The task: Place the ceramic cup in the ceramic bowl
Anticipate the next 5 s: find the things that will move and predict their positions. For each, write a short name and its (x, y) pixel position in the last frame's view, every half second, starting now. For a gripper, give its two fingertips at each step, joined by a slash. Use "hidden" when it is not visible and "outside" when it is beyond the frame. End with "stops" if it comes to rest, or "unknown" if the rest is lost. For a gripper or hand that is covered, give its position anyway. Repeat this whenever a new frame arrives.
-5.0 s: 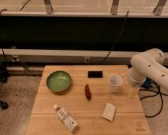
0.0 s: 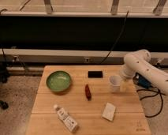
white cup: (115, 84) (115, 84) (115, 84) (115, 84) (115, 84) (115, 84) (115, 84) (114, 84) (113, 83) (112, 83) (112, 83)
robot's right gripper: (121, 91)/(118, 74) (121, 92)/(117, 75) (120, 96)/(115, 79) (118, 99)/(113, 82) (117, 98)/(112, 83) (116, 93)/(114, 88) (115, 90)/(115, 89) (115, 90)/(115, 89) (114, 89)/(114, 88) (114, 89)/(113, 88) (113, 89)/(113, 88)

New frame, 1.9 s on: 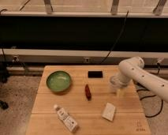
white cup: (115, 84) (115, 84) (115, 84) (115, 84) (113, 83) (112, 83) (112, 83) (111, 83) (109, 82) (108, 82) (106, 81)
robot's right gripper: (117, 99)/(112, 83) (116, 94)/(114, 87) (116, 90)/(115, 89) (115, 90)/(115, 89) (115, 89)/(114, 88) (114, 89)/(114, 88) (113, 89)/(113, 88) (112, 88)/(112, 87) (111, 88)/(111, 87) (110, 88)/(109, 87) (108, 87)/(108, 86)

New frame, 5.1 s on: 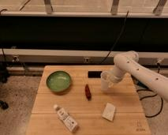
white cup: (106, 80) (103, 79) (100, 79) (97, 78) (93, 77) (88, 76) (82, 75) (78, 74) (74, 74) (71, 74) (69, 74)
robot's right gripper: (108, 86)/(107, 85) (105, 85)/(104, 84) (102, 84)/(102, 83) (99, 83)/(98, 82) (95, 82)/(94, 81) (90, 81)/(89, 80) (85, 80)/(84, 79) (81, 80)/(81, 79) (77, 79)/(76, 78) (73, 79)/(73, 79) (71, 79)/(70, 79)

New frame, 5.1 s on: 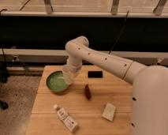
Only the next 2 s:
white cup: (68, 74) (65, 75) (64, 75) stops

